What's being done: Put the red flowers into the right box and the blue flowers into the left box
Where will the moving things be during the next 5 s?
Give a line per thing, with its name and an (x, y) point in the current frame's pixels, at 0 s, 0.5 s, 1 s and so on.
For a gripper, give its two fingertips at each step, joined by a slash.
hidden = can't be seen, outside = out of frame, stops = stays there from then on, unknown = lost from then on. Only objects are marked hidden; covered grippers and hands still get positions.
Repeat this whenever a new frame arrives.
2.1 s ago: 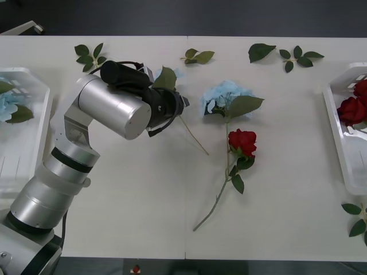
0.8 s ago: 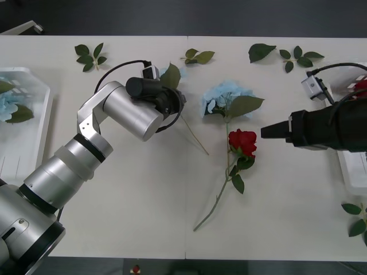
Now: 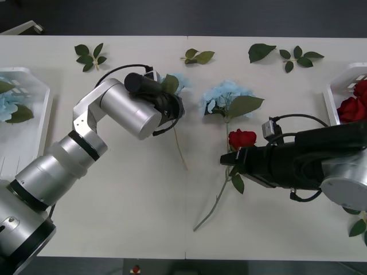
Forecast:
blue hydrangea flower: (171, 109) (94, 84) (18, 59) hidden hidden hidden hidden hidden hidden hidden hidden
red rose: (233, 171) (233, 171) (233, 171) (233, 171) (230, 171) (234, 156) (314, 95) hidden hidden hidden hidden
robot's left gripper: (172, 110)/(172, 110) (135, 73)/(135, 73) (15, 25)/(15, 25) outside outside outside outside outside (79, 101)/(53, 90) (124, 126)/(101, 114) (137, 132)/(122, 113)
robot's right gripper: (222, 160)/(248, 174) (219, 162)/(246, 173) (212, 165)/(239, 173) (210, 165)/(234, 173) (222, 169)/(224, 169) (229, 154)/(229, 154) (304, 101)/(304, 101) outside outside outside outside

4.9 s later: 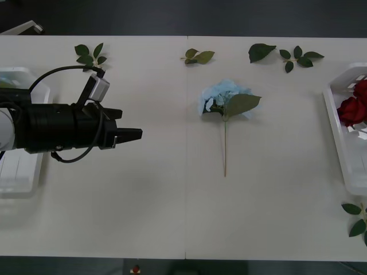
blue hydrangea flower: (228, 114) (228, 114) (228, 114) (228, 114) (228, 114) (228, 114) (228, 114) (228, 114) (228, 114) (226, 110) (217, 89)
robot's left gripper: (140, 132)/(123, 115) (125, 136)/(119, 107) (121, 143)/(117, 114) (121, 143)/(117, 114) (122, 143)/(119, 114) (122, 143)/(119, 114) (123, 143)/(119, 114) (126, 142)/(123, 114) stops
robot's right gripper: outside (355, 86)/outside (297, 83)/(322, 80) (250, 116)/(283, 114) (214, 108)/(246, 105) (204, 117)/(234, 115) (210, 123)/(238, 119) (210, 127)/(238, 124) (212, 128)/(236, 126) (224, 127)/(224, 127) (221, 96)/(221, 96)

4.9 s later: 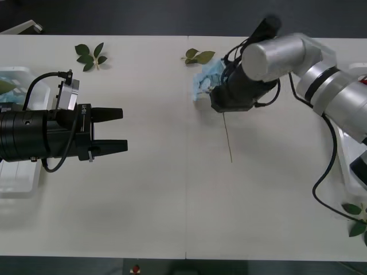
blue hydrangea flower: (220, 96) (203, 60) (179, 37) (161, 41) (157, 39) (153, 38) (147, 34) (50, 7) hidden hidden hidden
robot's left gripper: (126, 143)/(123, 115) (129, 143)/(125, 115) (159, 142)/(152, 117) (181, 136)/(168, 114) (192, 126)/(180, 112) (187, 114)/(187, 114) (175, 112)/(175, 112) (89, 85)/(89, 85) outside outside outside
robot's right gripper: (219, 112)/(220, 112) (206, 60)/(206, 60) (181, 57)/(181, 57) (161, 59)/(161, 59) (156, 58)/(156, 58) (155, 58)/(155, 58) (155, 60)/(163, 50) (181, 60)/(190, 41) (214, 100)/(212, 69) (221, 115)/(221, 83) (219, 121)/(219, 89)

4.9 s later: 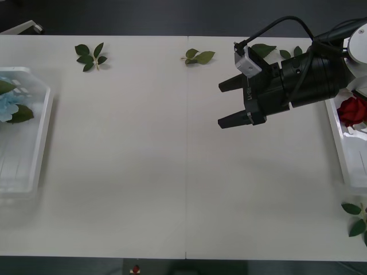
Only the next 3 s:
robot's left gripper: outside outside outside (39, 114)/(29, 109) (97, 141)/(88, 123) (116, 156)/(108, 129) (120, 141)/(111, 116)

